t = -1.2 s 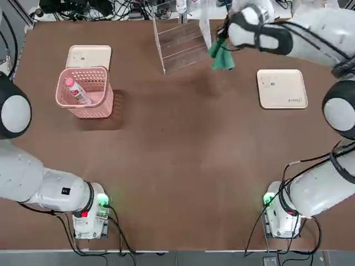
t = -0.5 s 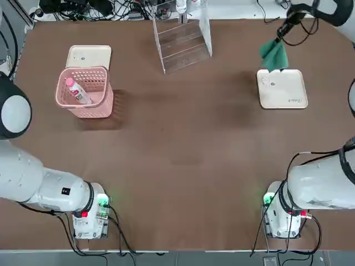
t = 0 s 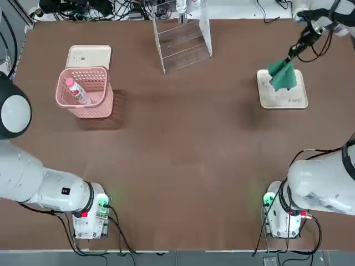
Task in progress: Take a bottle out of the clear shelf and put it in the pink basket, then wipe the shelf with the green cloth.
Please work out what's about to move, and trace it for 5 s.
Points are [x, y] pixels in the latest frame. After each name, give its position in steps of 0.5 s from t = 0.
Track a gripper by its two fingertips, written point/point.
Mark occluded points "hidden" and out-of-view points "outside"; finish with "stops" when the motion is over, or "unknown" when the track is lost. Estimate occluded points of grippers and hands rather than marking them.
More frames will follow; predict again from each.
green cloth: [283, 75] [289, 84] [291, 85] [293, 88] [297, 88] stops
right gripper: [286, 60]/[288, 62] [291, 73]/[294, 74] [295, 74]/[297, 75] [299, 80]/[301, 82] [304, 79]/[306, 81] [304, 81]/[306, 82] [300, 76]/[304, 76] [294, 66]/[301, 65] [287, 56]/[297, 54] [283, 31]/[297, 32] [289, 3]/[310, 4]

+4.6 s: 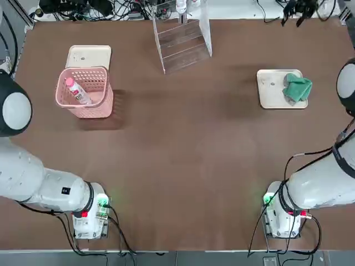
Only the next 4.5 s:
right gripper: [283, 25]/[297, 27] [290, 3]/[311, 4] [297, 0]/[318, 2] [292, 9]/[314, 10] [291, 9]/[313, 9] stops

